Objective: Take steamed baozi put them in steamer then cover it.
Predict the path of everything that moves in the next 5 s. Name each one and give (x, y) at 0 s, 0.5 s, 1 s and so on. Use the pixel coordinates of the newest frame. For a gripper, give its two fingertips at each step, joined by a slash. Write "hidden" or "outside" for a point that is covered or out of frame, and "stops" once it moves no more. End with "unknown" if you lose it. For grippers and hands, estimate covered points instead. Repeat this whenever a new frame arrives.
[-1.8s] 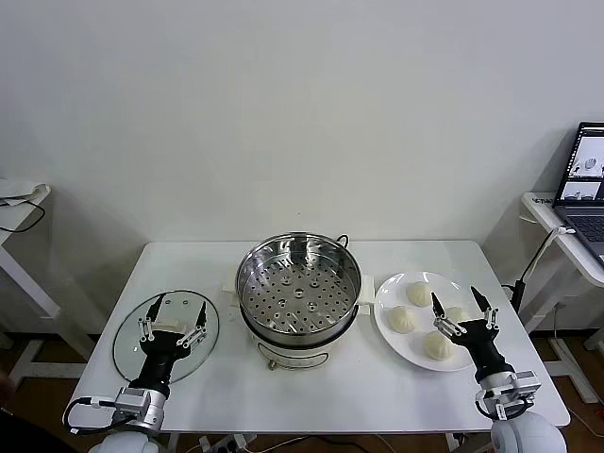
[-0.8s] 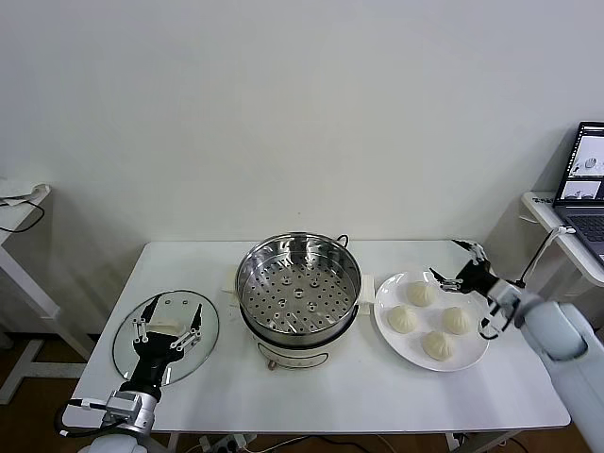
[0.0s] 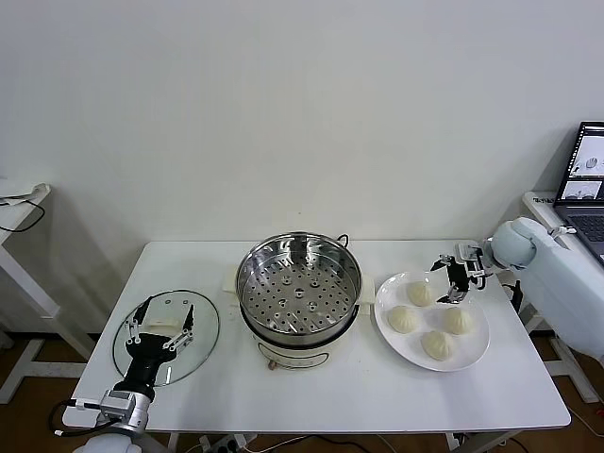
white baozi: (421, 293) (421, 293) (421, 293) (421, 293) (421, 292) (428, 255) (384, 223) (328, 230) (307, 252) (305, 258) (304, 264)
robot's left gripper: (149, 295)/(192, 303) (150, 299)/(193, 307) (151, 300)/(194, 308) (152, 301)/(195, 309) (152, 301)/(194, 308) (147, 302)/(190, 311) (136, 303)/(180, 310) (124, 303)/(169, 310) (120, 305)/(165, 312) stops
robot's right gripper: (436, 272)/(442, 303) (430, 276)/(436, 305) (423, 278)/(430, 306) (422, 281)/(429, 304) (425, 273)/(433, 296) (414, 231)/(434, 253) (359, 214)/(386, 226) (308, 231)/(337, 236) (298, 250)/(325, 254) (298, 258)/(323, 263) (291, 258)/(321, 265)

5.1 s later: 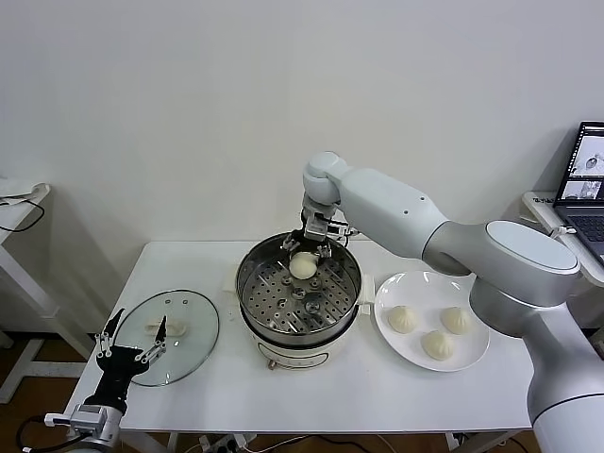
white baozi: (402, 319) (402, 319) (402, 319) (402, 319) (402, 319) (402, 319) (407, 309) (414, 294) (397, 280) (342, 271) (297, 273)
robot's left gripper: (120, 307)/(165, 314) (123, 307)/(168, 315) (130, 303)/(175, 311) (132, 303)/(176, 311) (133, 305)/(177, 313) (134, 306)/(177, 313) (135, 306)/(179, 313) (135, 305)/(179, 313) (135, 301)/(180, 309) (129, 297)/(174, 306) (121, 298)/(167, 305)
robot's right gripper: (290, 256)/(323, 264) (319, 226)/(351, 244) (395, 242)/(414, 273) (407, 280)/(419, 311) (404, 297)/(413, 327) (403, 304)/(412, 333) (405, 308)/(412, 330) (420, 287)/(427, 310) (404, 253)/(412, 280) (339, 251)/(346, 279) (289, 261)/(296, 286)

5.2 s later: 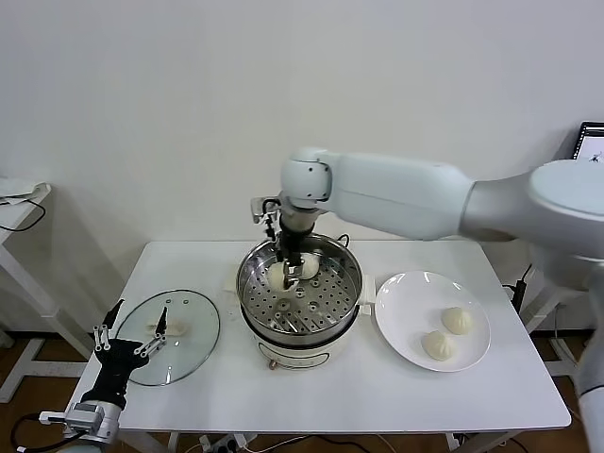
white baozi: (281, 277) (268, 284) stops
white baozi: (438, 344) (438, 344) (438, 344) (438, 344) (438, 344) (438, 344) (438, 344) (438, 339) (435, 313) (399, 267) (348, 246)
robot's left gripper: (119, 298)/(165, 305) (120, 298)/(166, 306) (120, 299)/(166, 306) (123, 300)/(169, 307) (127, 302)/(173, 309) (129, 304)/(174, 311) (129, 305)/(174, 312) (131, 303)/(176, 311) (137, 302)/(181, 310) (134, 301)/(178, 309) (127, 302)/(172, 309)
robot's right gripper: (279, 264)/(286, 288) (270, 267)/(275, 293) (295, 251)/(303, 282) (394, 258)/(409, 291) (440, 307)/(458, 340) (443, 322)/(458, 354) (436, 326)/(450, 357) (437, 331)/(448, 354) (434, 294)/(446, 318) (392, 233)/(415, 252) (329, 238)/(358, 246)

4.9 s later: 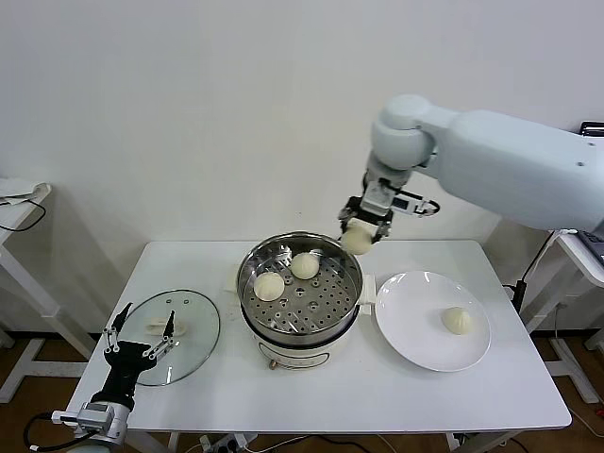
white baozi: (357, 240) (315, 272) (300, 304) (295, 313) stops
robot's right gripper: (339, 233)/(368, 243) (299, 273)/(329, 275) (287, 303)/(317, 303) (281, 316)/(311, 315) (287, 290)/(326, 297) (379, 260)/(406, 288) (446, 280)/(462, 312) (461, 295)/(474, 326) (459, 301)/(470, 331) (458, 304)/(469, 332) (459, 307)/(468, 331)

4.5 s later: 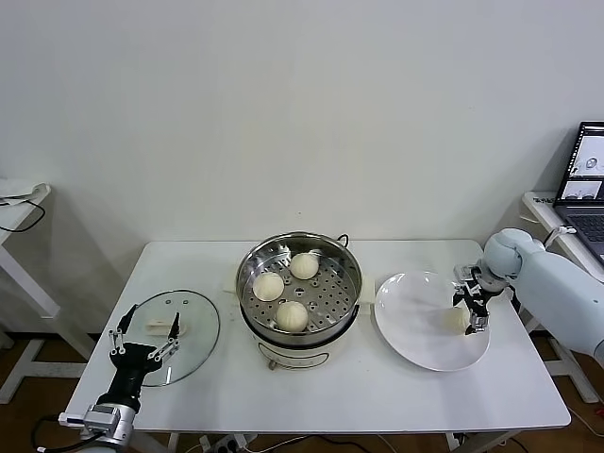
white baozi: (457, 320) (456, 311) (456, 302) (431, 283) (392, 269) (355, 276) (326, 282) (327, 291) stops
robot's left gripper: (134, 303)/(178, 311) (135, 303)/(179, 311) (136, 303)/(180, 311) (138, 299)/(182, 308) (131, 295)/(177, 303) (123, 295)/(169, 302) (119, 295)/(165, 302) (116, 296)/(162, 302) (117, 297)/(163, 303) (116, 291)/(163, 298) (115, 280)/(163, 286)
robot's right gripper: (458, 304)/(469, 332) (459, 307)/(468, 331) (460, 295)/(469, 320) (435, 261)/(444, 289) (378, 252)/(386, 281) (334, 260)/(342, 287) (329, 270)/(336, 295) (332, 278)/(339, 303) (329, 266)/(337, 297) (348, 234)/(351, 267) (391, 181)/(371, 212)

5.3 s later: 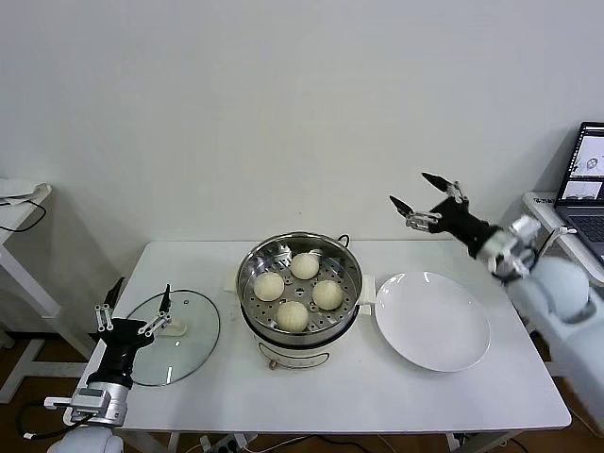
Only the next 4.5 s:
round glass lid: (166, 337) (166, 337) (166, 337) (166, 337) (166, 337) (166, 337) (166, 337) (163, 337) (146, 326) (137, 305)
robot's left gripper: (119, 276)/(167, 283) (124, 281)/(171, 289) (129, 295)/(164, 312) (158, 315)/(170, 336) (160, 312)/(168, 333) (162, 301)/(169, 322) (166, 294)/(173, 313) (168, 301)/(170, 308) (155, 293)/(156, 296) (133, 269)/(135, 272)
robot's right gripper: (430, 176)/(396, 197) (463, 249)/(424, 255) (468, 284)/(428, 283) (466, 293)/(427, 290) (464, 297)/(425, 294) (466, 299)/(426, 296) (467, 300)/(427, 298) (466, 300)/(426, 298) (466, 299)/(426, 296) (460, 297)/(421, 295)

